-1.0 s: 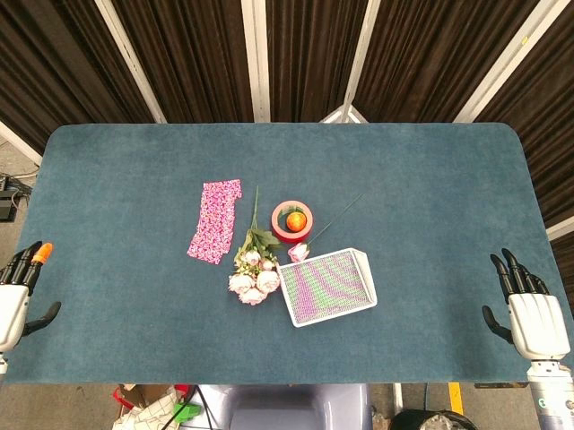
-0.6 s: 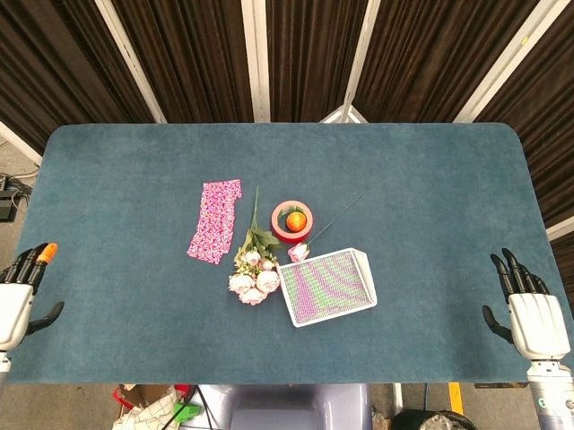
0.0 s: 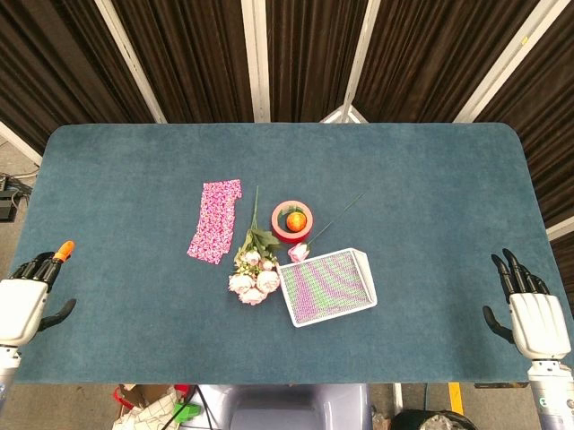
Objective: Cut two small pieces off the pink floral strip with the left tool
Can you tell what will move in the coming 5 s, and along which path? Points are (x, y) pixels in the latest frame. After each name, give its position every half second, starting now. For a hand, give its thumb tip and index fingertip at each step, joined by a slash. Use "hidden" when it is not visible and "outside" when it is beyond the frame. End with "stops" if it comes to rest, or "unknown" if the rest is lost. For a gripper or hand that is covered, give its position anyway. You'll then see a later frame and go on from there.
pink patterned card: (206, 250) (206, 250) (206, 250) (206, 250) (206, 250) (204, 251) (200, 259) (199, 269) (198, 284) (196, 298) (195, 303)
left robot hand: (74, 300)/(72, 242) (109, 273)/(125, 229) (156, 271)/(175, 239) (183, 274)/(199, 246) (192, 272)/(206, 245) (191, 275)/(204, 251) (184, 286)/(200, 259) (181, 297)/(198, 269) (180, 311)/(198, 284) (180, 317)/(201, 289) (184, 291)/(203, 262)

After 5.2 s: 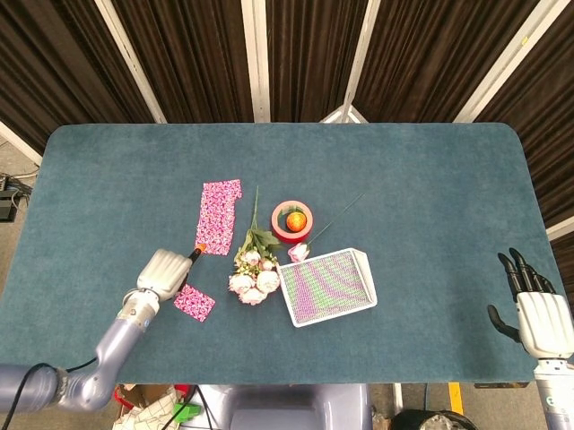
pink patterned card: (212, 243) (212, 243) (210, 242) (202, 242) (186, 244) (168, 245) (150, 247) (141, 249) stops
left robot hand: (187, 273)/(204, 245) (200, 265)/(214, 237) (204, 266)/(216, 239) (195, 269)/(207, 239) (178, 272)/(191, 242) (160, 273)/(173, 243) (143, 272)/(154, 241) (144, 274)/(157, 240) (127, 284)/(136, 239) (80, 296)/(77, 241) (82, 297)/(80, 242)

